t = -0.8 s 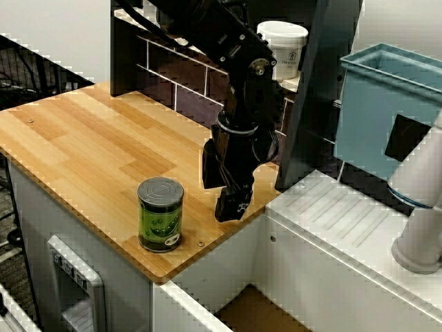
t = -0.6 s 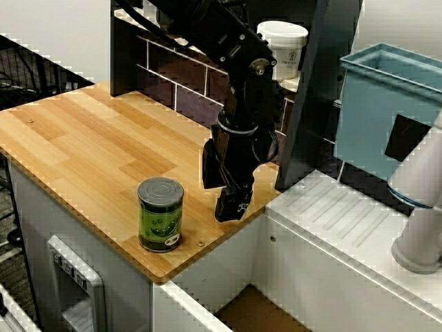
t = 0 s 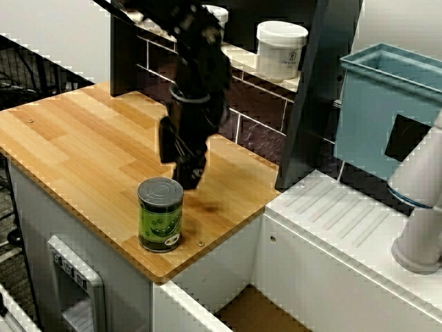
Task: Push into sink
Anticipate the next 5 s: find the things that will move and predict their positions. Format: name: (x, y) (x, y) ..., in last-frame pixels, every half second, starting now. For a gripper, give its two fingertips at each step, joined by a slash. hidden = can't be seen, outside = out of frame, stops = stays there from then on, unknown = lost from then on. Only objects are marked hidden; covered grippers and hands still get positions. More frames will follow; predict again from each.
green labeled tin can: (160, 214) (160, 214) (160, 214) (160, 214) (160, 214) (160, 214) (160, 214) (169, 215) (177, 215) (216, 206) (245, 205)
black robot gripper: (186, 187)/(168, 162) (127, 168)/(110, 142) (83, 150)/(69, 125) (59, 133)/(46, 113) (52, 132)/(41, 118) (59, 144)/(48, 128) (76, 164)/(61, 144) (106, 195)/(90, 169) (136, 225)/(119, 194) (194, 244)/(178, 211) (225, 247)/(210, 214)

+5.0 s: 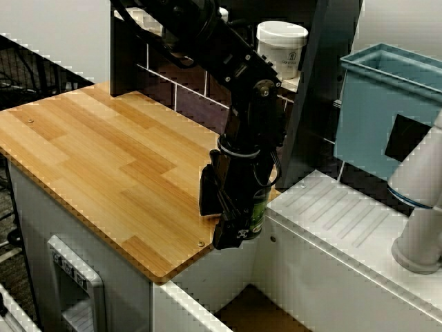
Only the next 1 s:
green labeled tin can: (245, 205) (254, 249) (264, 293)
black robot gripper: (225, 247)/(210, 214) (219, 247)/(204, 213) (212, 246)/(198, 212)

